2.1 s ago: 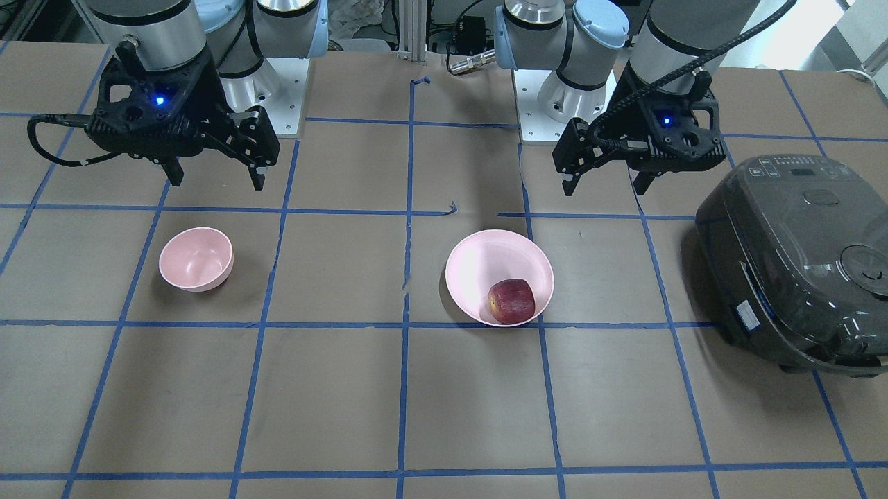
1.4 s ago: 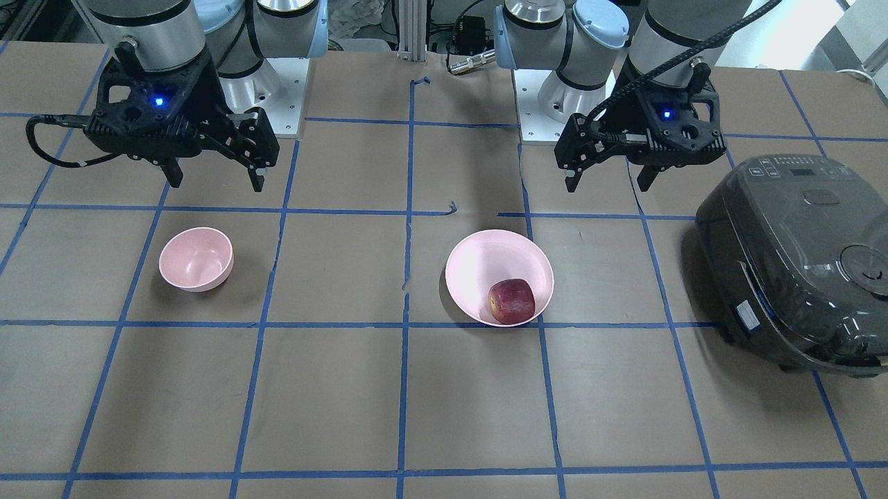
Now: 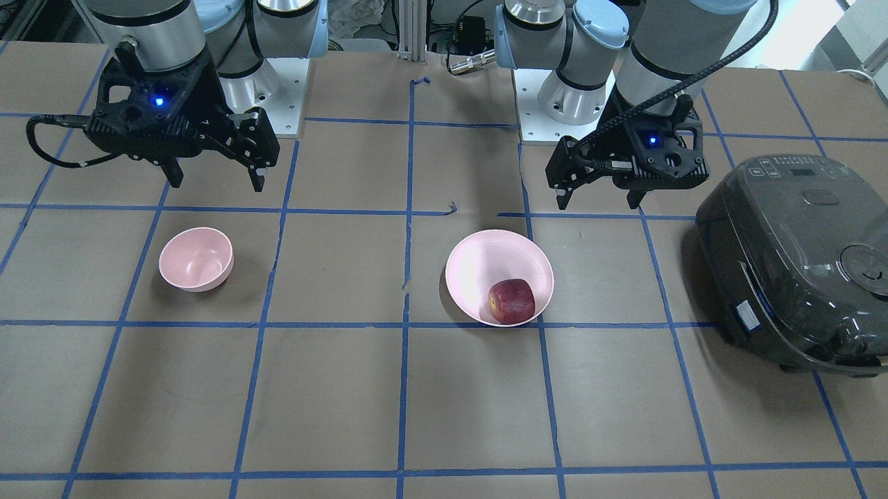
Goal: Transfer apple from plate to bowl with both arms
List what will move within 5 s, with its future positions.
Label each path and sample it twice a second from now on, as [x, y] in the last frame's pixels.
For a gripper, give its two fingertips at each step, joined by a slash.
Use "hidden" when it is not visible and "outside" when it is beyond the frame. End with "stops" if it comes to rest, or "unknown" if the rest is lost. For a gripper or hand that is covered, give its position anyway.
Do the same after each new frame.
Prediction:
red apple: [512, 299] [512, 299] [512, 299] [512, 299] [511, 299] [510, 298] [503, 293] [487, 280] [472, 267] stops
small pink bowl: [196, 259] [196, 259] [196, 259] [196, 259] [196, 259] [196, 259] [209, 261] [239, 265] [270, 270] [315, 268] [338, 267]
robot's left gripper: [628, 202]/[565, 204] [613, 217]/[552, 219] [555, 265]/[503, 271] [534, 284]/[487, 293] [524, 291]/[486, 299] [527, 294]/[492, 301] [513, 280]/[474, 284] [491, 263]/[452, 265] [485, 259]/[445, 260] stops
robot's right gripper: [257, 186]/[183, 182] [257, 186]/[183, 182] [258, 186]/[185, 182] [228, 204]/[157, 203] [158, 238]/[96, 241] [170, 251]/[119, 254] [184, 263]/[149, 266] [170, 267]/[167, 267] [229, 274]/[226, 274] [295, 269]/[292, 269] [311, 270]/[304, 270]

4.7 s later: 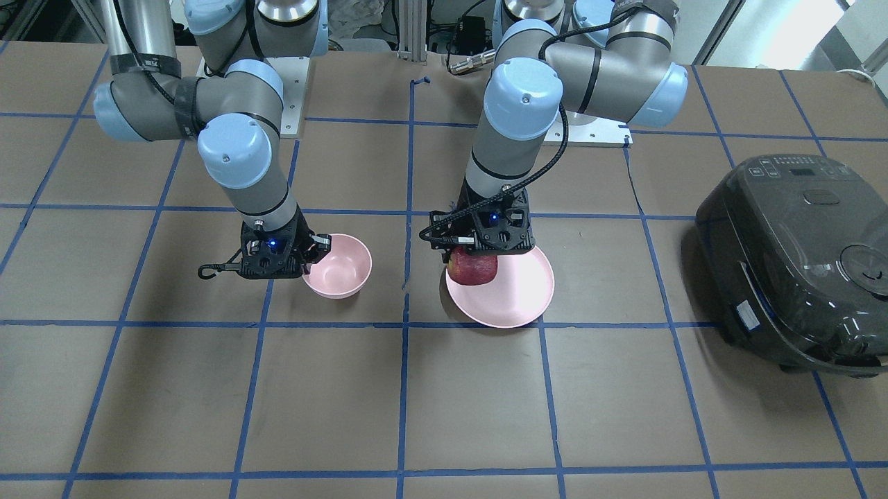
red apple: [472, 265] [471, 265] [432, 264] [389, 264] [346, 263] [342, 270] stops
robot's left gripper: [487, 256]/[448, 258] [485, 257]/[446, 258] [458, 254]/[420, 256] [385, 250]/[346, 252] [355, 256]/[318, 259] [357, 257]/[312, 260] [382, 264]/[330, 266] [485, 259]/[430, 260] [592, 223]/[530, 223] [645, 179]/[578, 182] [651, 188]/[584, 190]
robot's right gripper: [305, 269]/[302, 269] [312, 271]/[286, 272] [293, 232]/[234, 231] [265, 165]/[191, 163] [267, 173]/[193, 171] [269, 191]/[196, 190] [266, 201]/[192, 195] stops

